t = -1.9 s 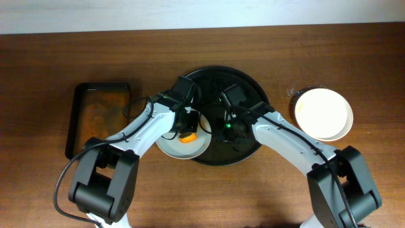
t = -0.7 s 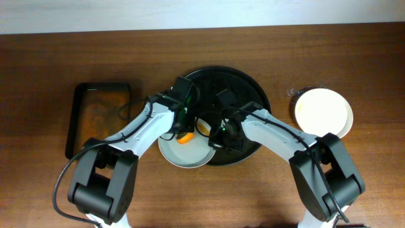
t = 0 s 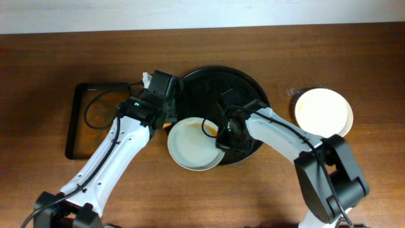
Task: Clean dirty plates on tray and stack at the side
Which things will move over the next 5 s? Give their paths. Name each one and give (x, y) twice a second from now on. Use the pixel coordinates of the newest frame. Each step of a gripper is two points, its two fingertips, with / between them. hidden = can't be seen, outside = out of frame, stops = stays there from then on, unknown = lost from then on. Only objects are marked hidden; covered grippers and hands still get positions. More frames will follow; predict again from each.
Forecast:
white plate: (196, 144) (223, 138) (256, 130) (276, 116) (276, 104) (280, 111) (299, 108) (318, 109) (324, 114) stops
orange and green sponge: (166, 122) (165, 123) (164, 123) (163, 123) (163, 123) (175, 124) (207, 125) (234, 129) (226, 134) (215, 128) (165, 122)
robot's left gripper: (158, 110)/(158, 110) (160, 112)/(160, 112) (157, 111)/(157, 111) (158, 111)/(158, 111) (158, 111)/(158, 111) (159, 112)/(159, 112) (206, 109)/(206, 109) (236, 127)/(236, 127) (226, 132)/(226, 132) (216, 129)/(216, 129) (168, 108)/(168, 108)
robot's right gripper: (226, 150)/(226, 150) (254, 137)/(254, 137) (285, 112)/(285, 112) (292, 100)/(292, 100) (287, 95)/(287, 95) (317, 98)/(317, 98) (348, 104)/(349, 104) (351, 112)/(353, 114) (349, 117)/(351, 118) (348, 123)/(349, 124) (346, 114)/(347, 115)

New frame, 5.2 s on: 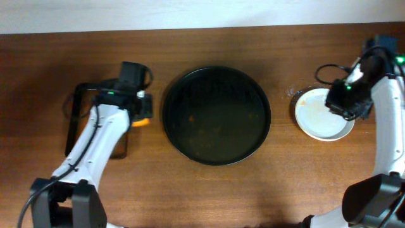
orange and green sponge: (140, 119) (125, 121) (109, 123) (103, 121) stops
robot's left gripper: (136, 109)/(136, 109) (102, 114)/(102, 114) (89, 121)/(118, 117) (105, 137)/(137, 132) (103, 148)/(136, 142) (94, 153)/(130, 148) stops
robot's right gripper: (329, 110)/(331, 111) (322, 111)/(324, 112) (322, 111)/(324, 112) (309, 106)/(316, 108) (304, 115)/(320, 117) (298, 139)/(332, 140) (295, 137)/(328, 140) (292, 132)/(329, 126) (291, 136)/(329, 128) (281, 140)/(315, 133) (280, 142)/(313, 136)

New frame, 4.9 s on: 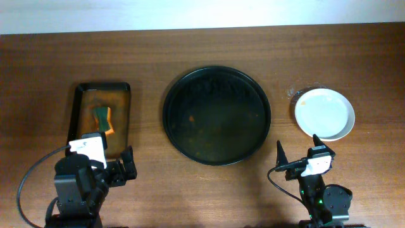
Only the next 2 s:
robot's left gripper: (95, 154)/(130, 148) (95, 154)/(130, 148) (94, 162)/(130, 157) (106, 141)/(141, 142) (111, 144)/(145, 146)

